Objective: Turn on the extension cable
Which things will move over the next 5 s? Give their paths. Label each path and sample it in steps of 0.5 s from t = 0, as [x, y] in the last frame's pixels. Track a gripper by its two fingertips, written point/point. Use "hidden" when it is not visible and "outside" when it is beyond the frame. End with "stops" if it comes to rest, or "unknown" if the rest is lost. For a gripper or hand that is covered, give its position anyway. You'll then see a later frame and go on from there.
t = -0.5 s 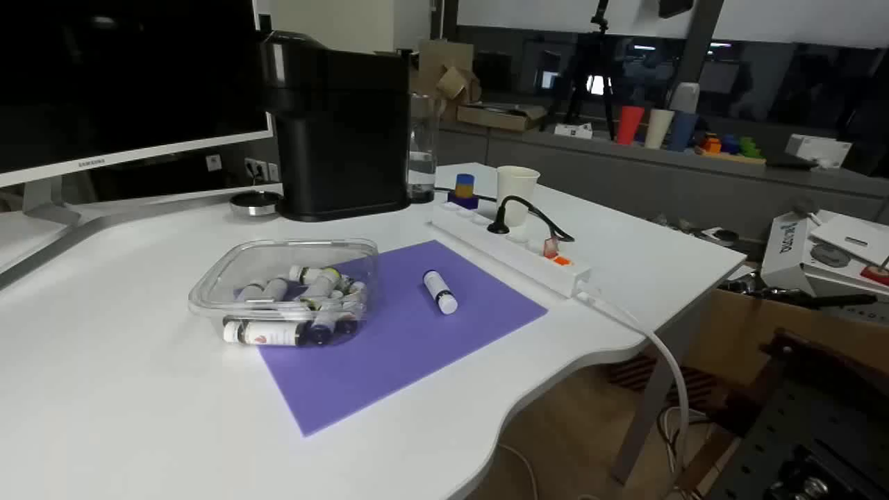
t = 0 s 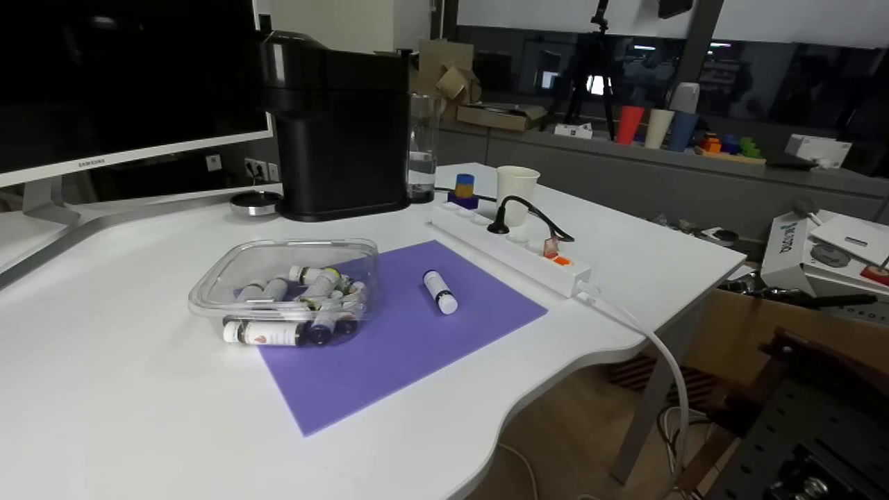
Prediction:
black robot gripper: outside outside [539, 60]/[601, 58] [567, 151]/[611, 143] [565, 174]/[605, 164] [574, 214]/[598, 205] [586, 237]/[593, 236] [572, 247]/[578, 245] [565, 253]/[571, 252] [560, 259]/[566, 258] [560, 261]/[565, 260]

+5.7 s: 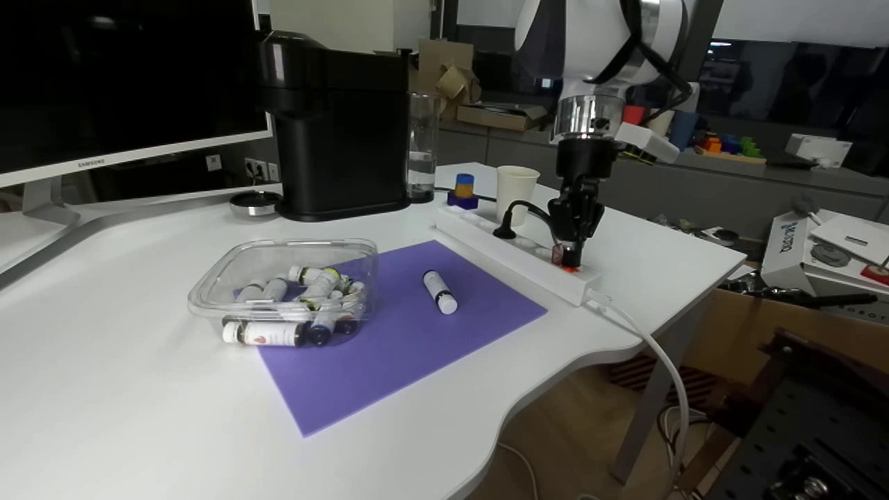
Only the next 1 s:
black robot gripper: [568, 268]/[575, 267] [583, 227]/[590, 226] [599, 186]/[606, 185]

